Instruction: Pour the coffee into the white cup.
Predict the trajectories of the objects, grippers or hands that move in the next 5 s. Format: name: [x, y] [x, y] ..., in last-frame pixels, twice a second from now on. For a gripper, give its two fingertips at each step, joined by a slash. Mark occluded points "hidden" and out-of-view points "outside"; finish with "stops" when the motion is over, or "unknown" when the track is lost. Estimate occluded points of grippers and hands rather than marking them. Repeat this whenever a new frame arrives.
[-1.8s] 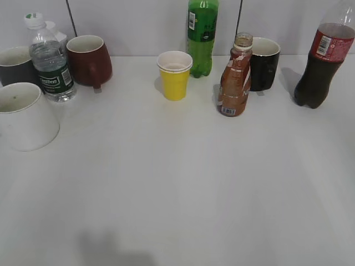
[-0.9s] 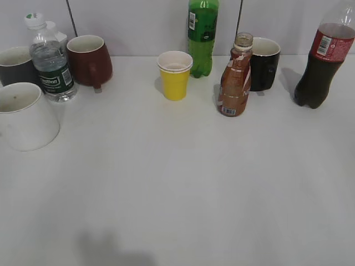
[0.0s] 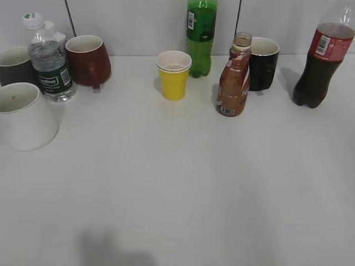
white mug: [25, 116] [25, 116] [25, 116] [25, 116] [25, 116] [25, 116] [25, 116] [40, 113] [59, 110] [77, 106] [107, 122]
robot's left gripper: outside outside outside outside outside outside outside outside [10, 102]/[12, 103] [63, 83]/[65, 83] [114, 99]/[114, 100]

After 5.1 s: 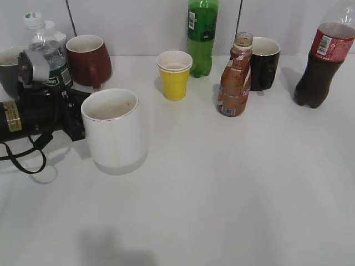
white mug: [114, 127] [114, 128] [114, 128] [114, 128] [114, 128] [114, 128] [114, 128] [132, 123] [157, 115] [182, 107] [187, 104]
brown coffee bottle: [235, 79] [235, 79] [235, 79] [235, 79] [235, 79] [235, 79] [236, 78] [236, 63] [237, 42] [237, 23] [238, 26]
robot's left gripper: [114, 100]/[115, 101] [114, 101]/[115, 102] [114, 101]/[115, 102] [114, 101]/[114, 102] [113, 101]/[114, 102] [113, 101]/[114, 102] [113, 101]/[114, 102] [114, 99]/[115, 100] [153, 83]/[153, 84] [181, 75]/[182, 76] [182, 72]/[183, 73]
robot's right gripper: outside outside outside [261, 80]/[291, 69] [233, 103]/[260, 91] [217, 91]/[241, 80] [215, 89]/[234, 81] [212, 82]/[231, 71] [209, 46]/[230, 22] [218, 39]/[235, 6] [221, 42]/[232, 5]

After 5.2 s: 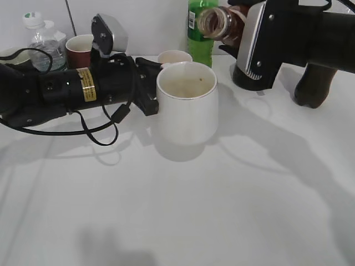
white mug: [187, 103] [188, 110] [190, 109] [190, 111] [190, 113] [190, 115] [190, 116] [190, 117] [190, 119] [189, 122] [189, 123]
brown coffee bottle: [239, 28] [237, 30] [237, 30] [237, 30] [237, 31] [237, 31] [237, 31] [237, 32] [236, 34] [236, 36] [235, 37]
robot's left gripper: [182, 72]/[183, 73] [185, 77]/[186, 78] [189, 74]/[190, 76] [191, 73]/[192, 75] [192, 78]/[193, 79] [192, 79]/[193, 80] [193, 79]/[193, 80] [193, 79]/[193, 80] [193, 82]/[194, 84] stops

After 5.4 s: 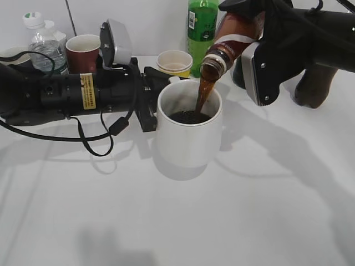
white mug: [189, 123] [189, 123] [189, 123] [188, 105] [148, 106] [107, 106] [85, 107] [83, 107] [80, 107] [78, 109] [78, 111]
brown coffee bottle: [235, 38] [232, 31] [231, 29] [223, 38] [227, 35] [231, 33] [234, 31] [235, 30] [238, 30] [254, 48] [262, 66]
robot's left gripper: [193, 85]/[193, 87] [192, 85]/[193, 87] [192, 85]/[193, 87] [189, 70]/[190, 71] [155, 70]/[156, 71] [93, 74]/[95, 75] [54, 90]/[56, 90] [56, 92]/[57, 92] [49, 97]/[60, 99] [38, 106]/[51, 108] [36, 112]/[53, 115]
robot's right gripper: [229, 39]/[223, 5] [224, 31]/outside [222, 30]/outside [205, 57]/[215, 22] [203, 52]/[224, 33] [208, 44]/[230, 30] [208, 44]/[230, 30] [208, 44]/[230, 30] [211, 38]/[234, 26] [230, 63]/[254, 56] [237, 79]/[262, 72]

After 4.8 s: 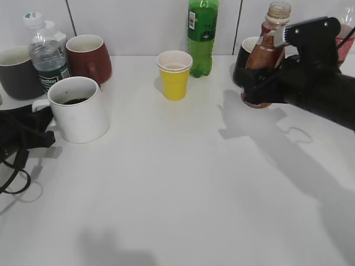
brown coffee bottle: [265, 60] [258, 76] [256, 86] stops
robot's left gripper: [37, 109]/[52, 112] [34, 113]/[52, 116] [34, 114]/[56, 118] [29, 119]/[51, 123] [18, 99]/[42, 103] [12, 101]/[35, 103] [20, 112]/[46, 110] outside/[7, 97] outside outside outside
robot's right gripper: [239, 74]/[265, 67] [235, 84]/[259, 80] [234, 96]/[258, 92] [234, 98]/[257, 92] [232, 109]/[261, 102] [243, 126]/[273, 118] [265, 125]/[295, 117] [302, 101]/[339, 93] outside outside outside

